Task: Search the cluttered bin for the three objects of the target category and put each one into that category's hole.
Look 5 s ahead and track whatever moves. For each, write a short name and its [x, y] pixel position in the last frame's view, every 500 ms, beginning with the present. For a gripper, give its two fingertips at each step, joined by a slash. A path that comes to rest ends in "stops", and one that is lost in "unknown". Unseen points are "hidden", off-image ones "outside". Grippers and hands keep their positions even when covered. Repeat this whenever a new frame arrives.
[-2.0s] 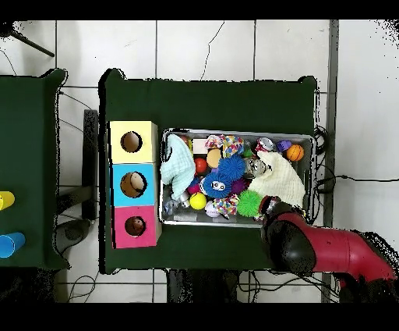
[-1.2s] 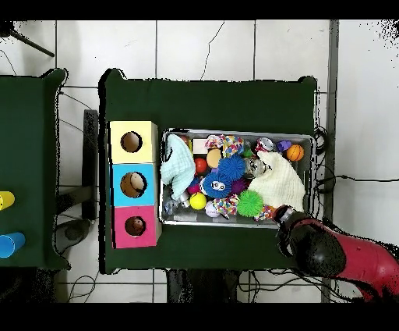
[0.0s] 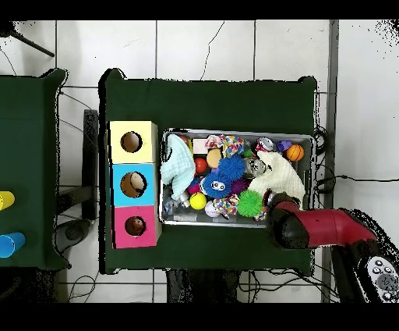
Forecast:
gripper: [274, 187]/[286, 190] [284, 167]/[297, 169] [304, 164]/[315, 169] [304, 162]/[314, 169] [304, 162]/[313, 169] [286, 164]/[297, 168] [282, 169]/[293, 174] [277, 177]/[287, 182] [275, 178]/[284, 183] [281, 178]/[282, 179] [279, 178]/[280, 178]

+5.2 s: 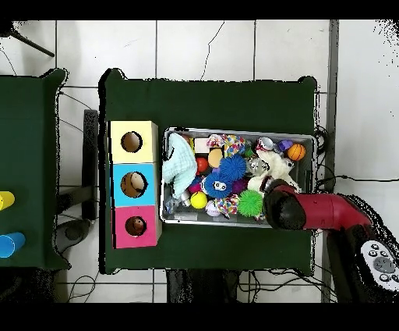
cream cloth: [275, 178] [267, 176] [261, 175] [253, 173] [243, 171] [234, 171] [235, 175] [240, 180] [242, 183] [243, 185] [247, 185]
silver drink can: [257, 166] [254, 165] [250, 162] [247, 157] hidden hidden [247, 156] stops
gripper: [276, 179]/[277, 179] [270, 179]/[271, 179] [260, 177]/[261, 177] [253, 174]/[254, 175] [241, 173]/[243, 173] [228, 172]/[231, 173] [226, 173]/[237, 179] [235, 176]/[246, 183] [252, 183]/[262, 191] [257, 189]/[266, 198] [264, 198]/[273, 206]

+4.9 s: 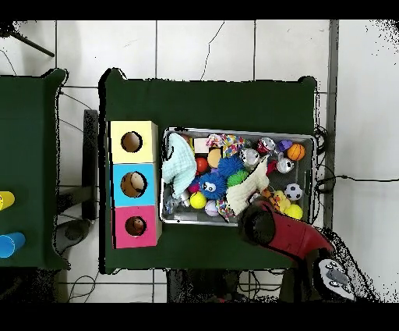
small soccer ball: [294, 192] [294, 192] [294, 192] [294, 190] [294, 185] stops
gripper: [260, 193]/[270, 201] [273, 203]/[282, 212] [288, 208]/[297, 217] [287, 211]/[295, 221] [282, 209]/[290, 218] [283, 208]/[290, 217] [287, 204]/[295, 214] [290, 198]/[298, 207] [293, 186]/[300, 196] [289, 178]/[296, 188] [280, 173]/[287, 182]

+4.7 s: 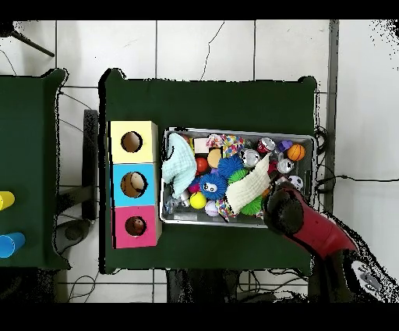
gripper: [285, 176]/[292, 185] [278, 175]/[284, 185] [270, 184]/[276, 193] [271, 184]/[277, 193] [273, 185]/[279, 194] [276, 186]/[282, 196] [280, 191]/[287, 201] [285, 195]/[291, 205] [289, 190]/[294, 201] [285, 191]/[290, 201] [287, 199]/[287, 199]

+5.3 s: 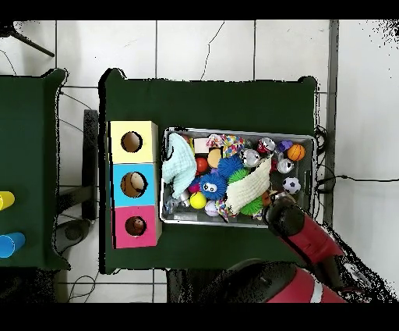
yellow plush duck: [277, 197] [272, 197] hidden hidden hidden hidden hidden [167, 221] [154, 229] [156, 230] [155, 235]
gripper: [285, 201]/[285, 201] [280, 201]/[281, 201] [278, 195]/[278, 196] [264, 200]/[264, 200] [244, 201]/[244, 201] [212, 211]/[212, 212] [195, 219]/[195, 220] [174, 223]/[175, 223] [160, 231]/[160, 231] [163, 231]/[163, 231] [162, 234]/[162, 234]

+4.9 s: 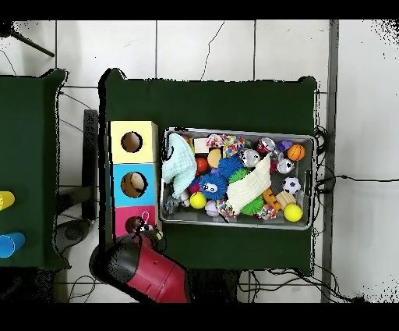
yellow plush duck: [155, 234] [155, 237] [155, 231] [156, 220] [152, 215] [144, 212] [144, 212] [143, 212] [142, 213] [139, 215] [137, 216]
gripper: [162, 235]/[162, 235] [163, 239]/[163, 240] [162, 231]/[162, 231] [163, 221]/[163, 221] [159, 213]/[159, 214] [152, 211]/[152, 211] [151, 211]/[151, 211] [150, 211]/[150, 211] [149, 212]/[149, 212] [145, 214]/[145, 214] [143, 215]/[144, 215]

